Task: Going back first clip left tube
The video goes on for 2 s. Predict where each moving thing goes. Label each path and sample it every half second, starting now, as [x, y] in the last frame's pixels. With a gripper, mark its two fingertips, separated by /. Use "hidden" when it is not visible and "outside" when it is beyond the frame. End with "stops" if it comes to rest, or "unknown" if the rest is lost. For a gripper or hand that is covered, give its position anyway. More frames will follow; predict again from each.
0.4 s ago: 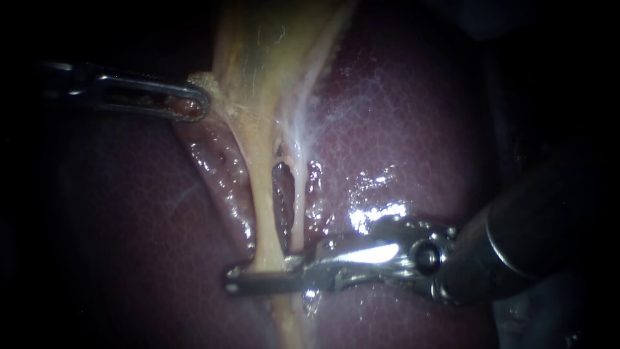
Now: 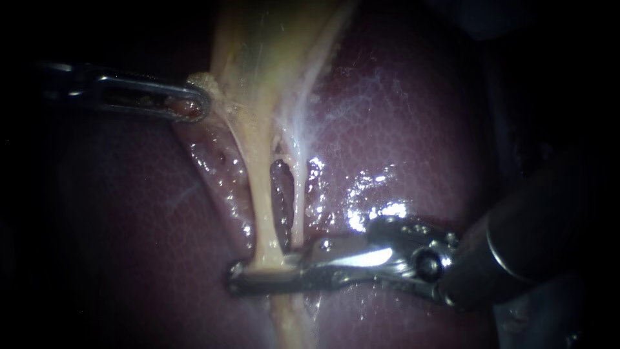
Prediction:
right gripper: [231, 269]/[230, 285] [265, 244]/[260, 301] [306, 217]/[303, 276] [346, 189]/[345, 252] [378, 167]/[380, 233]

